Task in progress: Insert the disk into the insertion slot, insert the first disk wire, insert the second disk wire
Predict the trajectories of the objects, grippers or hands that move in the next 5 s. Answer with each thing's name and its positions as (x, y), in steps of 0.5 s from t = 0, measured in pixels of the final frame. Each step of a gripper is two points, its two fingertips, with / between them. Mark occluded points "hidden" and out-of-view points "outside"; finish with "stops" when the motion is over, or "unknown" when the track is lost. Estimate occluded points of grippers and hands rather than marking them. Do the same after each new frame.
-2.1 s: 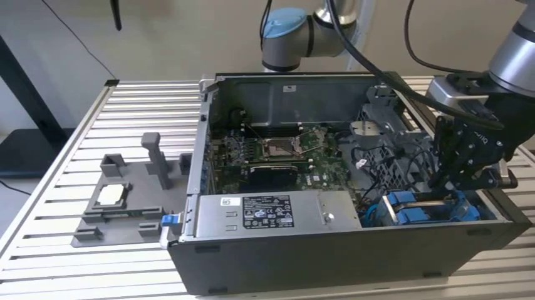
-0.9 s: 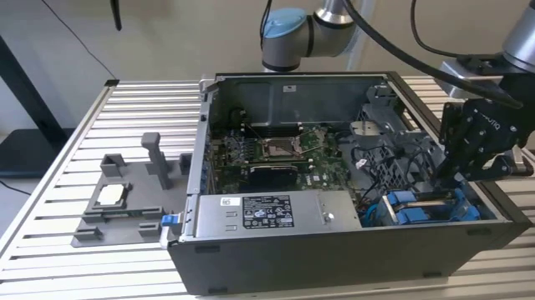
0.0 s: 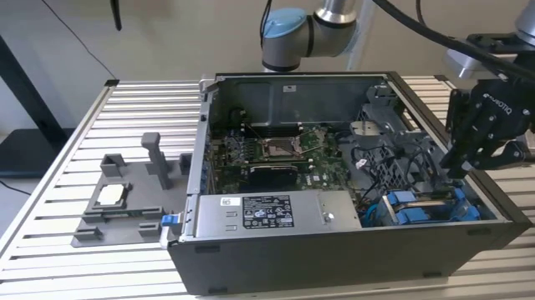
gripper: (446, 167)/(452, 176) (443, 163)/(449, 171) (437, 159)/(443, 167) (431, 155)/(437, 164) (426, 153)/(431, 161) (420, 150)/(426, 158) (416, 149)/(421, 156) (413, 147)/(418, 154) (409, 145)/(414, 153) stops

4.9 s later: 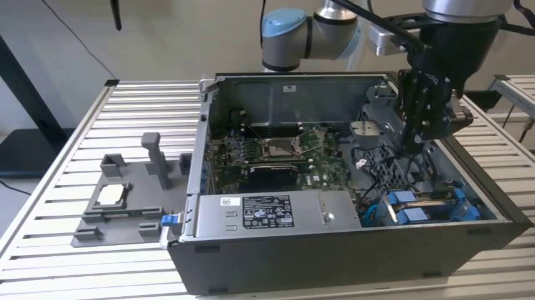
gripper: (406, 144)/(411, 151) (405, 144)/(411, 150) (402, 142)/(408, 149) (398, 143)/(404, 149) (396, 144)/(401, 151) (395, 146)/(401, 152) stops

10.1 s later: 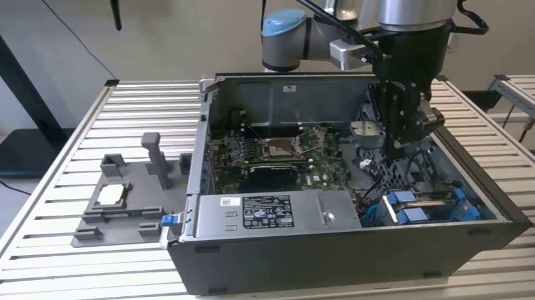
black disk cable with white tag: (370, 164) (370, 164) (371, 164) (373, 166) (374, 168) (375, 170) (377, 172) (379, 172) (382, 171) stops
gripper: (390, 154)/(393, 157) (390, 154)/(393, 156) (392, 157)/(394, 160) (394, 165)/(397, 168) (397, 174)/(400, 177) (401, 185)/(404, 188) (404, 194)/(407, 198) (408, 196)/(411, 200) (415, 193)/(418, 197) (416, 188)/(418, 191) (413, 183)/(416, 187)

